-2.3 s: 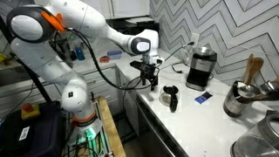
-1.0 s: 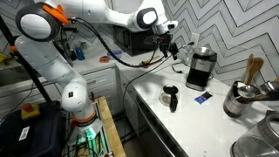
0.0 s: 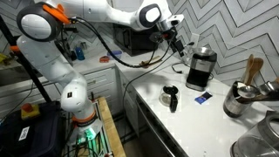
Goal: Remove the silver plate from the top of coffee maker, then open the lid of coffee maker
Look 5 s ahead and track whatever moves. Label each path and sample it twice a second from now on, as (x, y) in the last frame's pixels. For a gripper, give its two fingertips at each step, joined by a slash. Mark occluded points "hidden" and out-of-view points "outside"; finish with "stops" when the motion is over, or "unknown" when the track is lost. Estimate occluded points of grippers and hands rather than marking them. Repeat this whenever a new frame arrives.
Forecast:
silver plate: (204, 51) (204, 51) (204, 51) (204, 51) (204, 51) (204, 51) (203, 50) (204, 48) (198, 45) (185, 45) (176, 55)
gripper: (183, 56)/(176, 52) (191, 54)/(187, 47) (201, 58)/(198, 49) (205, 58)/(202, 49) (204, 59)/(202, 51) (203, 59)/(202, 53) (202, 59)/(202, 57) (204, 54)/(204, 54) (199, 50)/(199, 49) (184, 50)/(184, 49) (171, 60)/(171, 60)

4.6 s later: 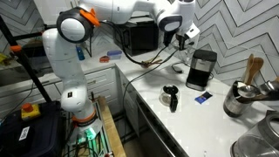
silver plate: (182, 45) (174, 57) (172, 63) (170, 72) (167, 78) (165, 79) (164, 79) stops
gripper: (181, 51)/(181, 50) (169, 63)/(169, 62) (169, 67)/(169, 67) (169, 72)/(168, 72) (166, 83)/(166, 82) (163, 82)/(163, 82) (163, 84)/(163, 83) (163, 84)/(163, 83) (164, 84)/(164, 83) (163, 86)/(162, 84) (163, 86)/(162, 82)

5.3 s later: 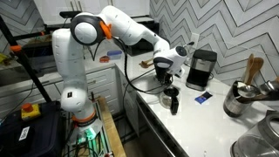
gripper: (164, 85)/(162, 77) (169, 77)/(165, 68) (169, 76)/(165, 67) (176, 65)/(171, 57) (181, 55)/(176, 46) (184, 55)/(179, 47) (194, 56)/(190, 45) (197, 60)/(195, 48) (199, 63)/(199, 50) (200, 62)/(201, 48) (201, 63)/(202, 49)

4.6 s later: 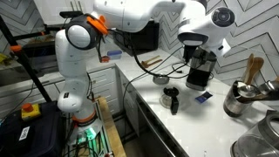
black coffee maker lid: (205, 55) (205, 55) (205, 55) (205, 55) (205, 55) (206, 51) (207, 47) (208, 44) (209, 43) (209, 42) (209, 41)
gripper: (200, 62)/(201, 49) (201, 63)/(203, 49) (202, 61)/(203, 48) (203, 61)/(204, 47) (203, 61)/(204, 47) (205, 54)/(205, 40) (207, 46)/(206, 32) (208, 43)/(206, 30) (210, 40)/(206, 28) (209, 40)/(203, 29) (210, 37)/(202, 27)

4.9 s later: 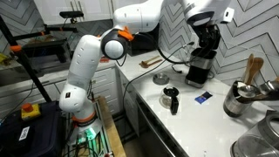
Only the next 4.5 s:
gripper: (210, 37)/(202, 27) (213, 37)/(204, 27) (215, 32)/(205, 24) (215, 32)/(206, 24) (214, 29)/(205, 21) (216, 28)/(207, 20) (216, 26)/(206, 18) (214, 27)/(205, 19) (202, 37)/(198, 29) (191, 39)/(189, 30)

